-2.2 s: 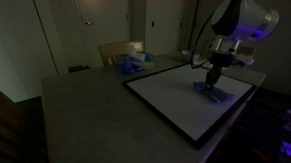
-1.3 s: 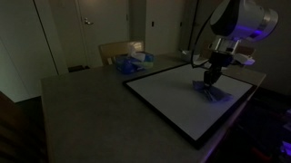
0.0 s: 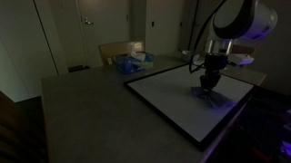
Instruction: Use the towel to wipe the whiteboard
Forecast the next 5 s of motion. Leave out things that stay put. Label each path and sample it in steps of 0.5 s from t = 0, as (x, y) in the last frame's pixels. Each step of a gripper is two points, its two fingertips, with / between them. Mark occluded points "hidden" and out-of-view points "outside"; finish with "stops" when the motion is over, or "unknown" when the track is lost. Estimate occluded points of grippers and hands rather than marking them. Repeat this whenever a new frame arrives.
grey-blue towel: (213, 98) (217, 99) (199, 91) (192, 87) (186, 83) (178, 77) (173, 75) (171, 79) (165, 80) (167, 82) (168, 84)
gripper: (207, 95)/(206, 96) (210, 97)/(209, 97) (194, 89)/(193, 90) (188, 86)/(187, 87) (182, 80)/(181, 81) (175, 75)/(174, 75) (171, 71)/(170, 72) (168, 76)/(167, 77) (162, 79)/(161, 80) (164, 82)/(163, 82) (164, 83)/(163, 83)

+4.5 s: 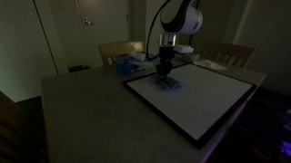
grey-blue towel: (167, 82) (168, 84) (169, 86) (171, 88) (178, 92) (183, 95) (187, 98) (192, 101) (198, 104) (205, 106) (212, 108)
gripper: (164, 82)/(163, 82) (164, 83)/(163, 83) (165, 84)/(163, 85) (166, 86)/(165, 86) (172, 89)/(171, 90) (181, 96)/(180, 96) (184, 97)/(182, 98) (185, 98)/(184, 98) (187, 99)/(186, 99) (192, 100)/(191, 101) (203, 105)/(203, 105)

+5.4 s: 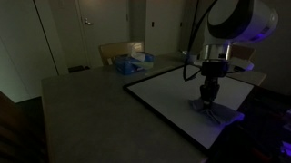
grey-blue towel: (216, 112) (209, 116) (204, 118) (186, 107) (175, 100) (169, 98) (165, 94) (160, 91) (155, 89) (150, 87) (148, 87)
gripper: (208, 109)/(207, 110) (201, 112)/(200, 113) (196, 113)/(195, 114) (181, 104)/(180, 105) (169, 98)/(169, 98) (165, 96)/(164, 97) (161, 93)/(160, 93) (157, 91)/(156, 91) (152, 88)/(151, 89) (146, 86)/(145, 87) (144, 85)/(143, 86)

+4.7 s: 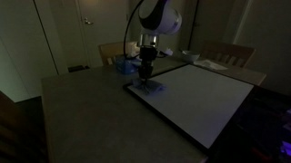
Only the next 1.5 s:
gripper: (145, 86)/(144, 86) (144, 85)/(142, 86) (146, 80)/(140, 82) (147, 71)/(141, 73)

